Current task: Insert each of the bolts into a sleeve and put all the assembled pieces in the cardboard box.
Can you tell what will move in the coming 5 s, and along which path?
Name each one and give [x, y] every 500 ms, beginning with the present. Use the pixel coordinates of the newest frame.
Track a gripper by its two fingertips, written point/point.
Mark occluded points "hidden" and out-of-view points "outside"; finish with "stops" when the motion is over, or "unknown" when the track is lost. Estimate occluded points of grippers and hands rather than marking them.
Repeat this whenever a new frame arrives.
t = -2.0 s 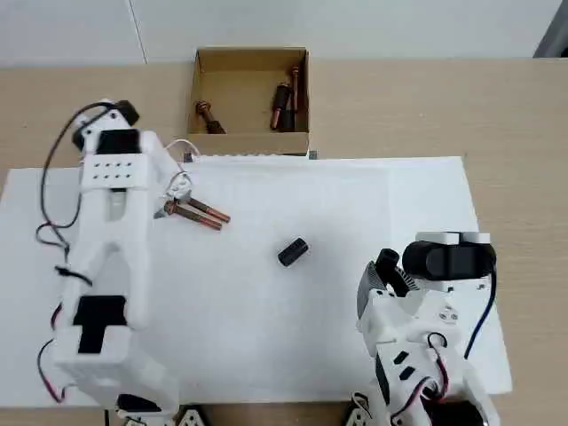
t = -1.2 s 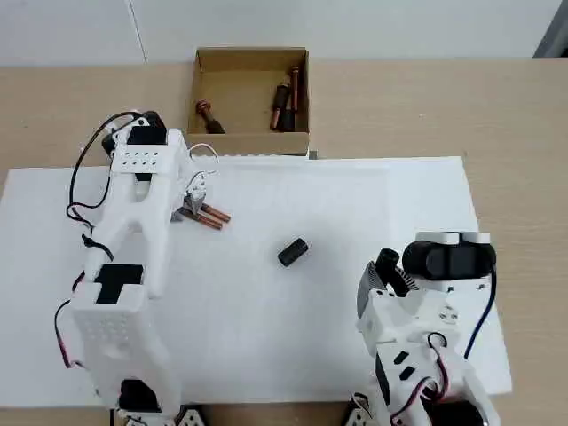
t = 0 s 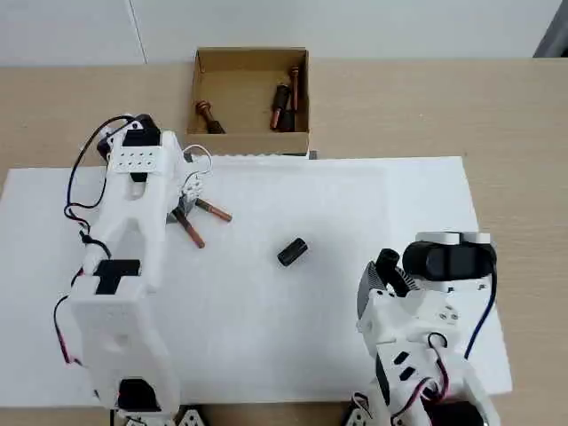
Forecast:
copper bolt: [186, 225] [210, 192] [216, 194] [221, 205] [229, 219] [241, 233] [253, 248] [266, 265] [295, 256] [308, 220] hidden
black sleeve: [386, 264] [386, 263] [354, 252] [312, 250] [285, 256] [274, 264] [269, 268] [270, 269] [294, 254] [307, 218] hidden
left gripper: [170, 222]/[185, 216] [195, 183]/[210, 178] [203, 185]/[220, 181] [205, 192]/[224, 188] [210, 205]/[230, 200] [220, 219]/[241, 214] [228, 228]/[254, 227] [233, 233]/[267, 238] [191, 227]/[204, 230] [168, 242]/[177, 244] [165, 247]/[174, 249]
right gripper: [372, 262]/[393, 266] [373, 260]/[394, 264] [340, 253]/[362, 250] [298, 253]/[319, 245] [270, 259]/[289, 247] [258, 263]/[272, 249] [254, 266]/[267, 250] [256, 266]/[269, 250] [277, 254]/[297, 242] [290, 223]/[311, 214] [274, 131]/[293, 122]

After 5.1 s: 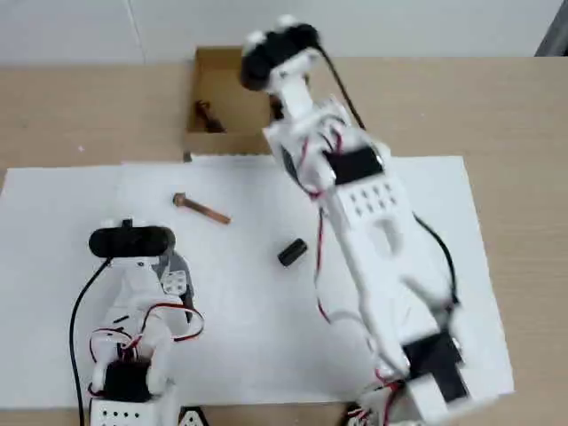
black sleeve: [293, 252] [293, 252] [293, 252] [293, 252] [293, 252] [293, 252] [293, 252] [293, 252] [292, 253] [292, 256] [303, 260]
right gripper: [269, 110]/[288, 101] [253, 127]/[270, 114] [251, 129]/[271, 112] [251, 130]/[273, 111] [267, 144]/[289, 129] [289, 185]/[311, 173] [300, 238]/[323, 227] [285, 246]/[310, 235] [272, 246]/[302, 235] [275, 250]/[303, 245] [290, 255]/[314, 252]

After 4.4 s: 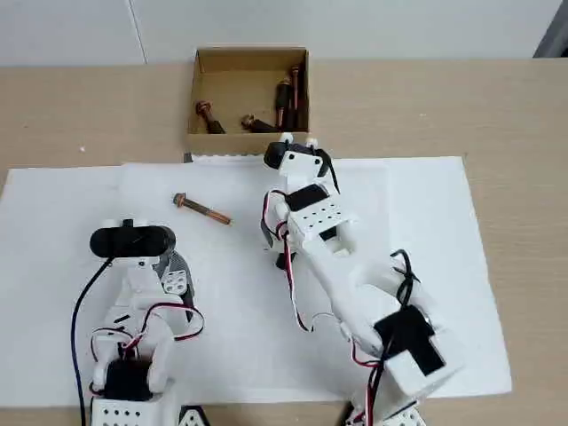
copper bolt: [201, 209] [201, 209] [201, 209] [201, 209] [201, 209] [201, 209] [201, 209] [201, 202] [204, 169] [218, 197] [224, 224]
black sleeve: [289, 255] [301, 259] [312, 264] [319, 266] hidden hidden hidden hidden [369, 264] [365, 268] [345, 273]
left gripper: [166, 248]/[174, 250] [160, 246]/[168, 249] [154, 245]/[163, 248] [147, 234]/[157, 235] [151, 218]/[163, 216] [168, 212]/[186, 205] [178, 207]/[201, 195] [188, 203]/[203, 194] [192, 165]/[206, 159] [207, 188]/[222, 184] [211, 212]/[228, 208]
right gripper: [272, 248]/[301, 243] [287, 254]/[312, 250] [301, 260]/[323, 258] [326, 265]/[346, 264] [352, 265]/[372, 267] [353, 263]/[374, 266] [352, 262]/[372, 265] [351, 259]/[371, 262] [355, 252]/[376, 252] [352, 260]/[373, 257] [332, 270]/[352, 262]

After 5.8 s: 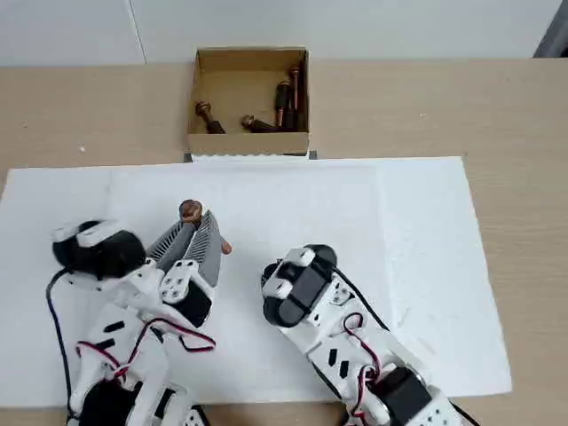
copper bolt: [206, 228] [224, 236] [237, 243] [249, 257] [263, 272] [273, 275] [294, 263] [313, 206] [304, 141] hidden hidden
black sleeve: [276, 278] [268, 275] [264, 273] [264, 274] [265, 275] [270, 272] [291, 260] [311, 203] [303, 139] hidden hidden
left gripper: [187, 217]/[209, 210] [203, 224]/[225, 217] [216, 230]/[237, 224] [228, 238]/[262, 234] [233, 243]/[272, 247] [217, 236]/[247, 240] [180, 228]/[197, 229] [151, 235]/[158, 237] [156, 245]/[164, 248] [159, 251]/[167, 254] [159, 251]/[167, 254]
right gripper: [263, 280]/[280, 262] [253, 274]/[268, 257] [248, 272]/[262, 254] [249, 272]/[265, 254] [250, 273]/[268, 253] [255, 269]/[271, 250] [275, 256]/[292, 242] [295, 204]/[316, 195] [274, 128]/[294, 119] [240, 86]/[258, 77] [225, 99]/[248, 78]

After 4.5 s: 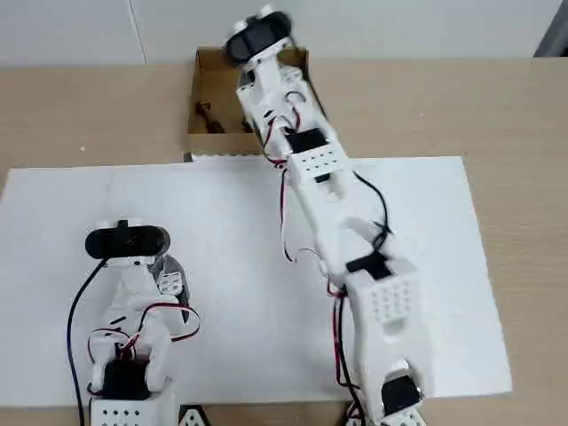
right gripper: [240, 86]/[258, 77] [225, 99]/[248, 78] [223, 92]/[248, 68] [223, 77]/[246, 57] [258, 70]/[274, 57] [320, 102]/[332, 93] [395, 158]/[405, 152] [400, 217]/[410, 211] [373, 258]/[382, 252] [368, 262]/[377, 258] [368, 263]/[377, 258]

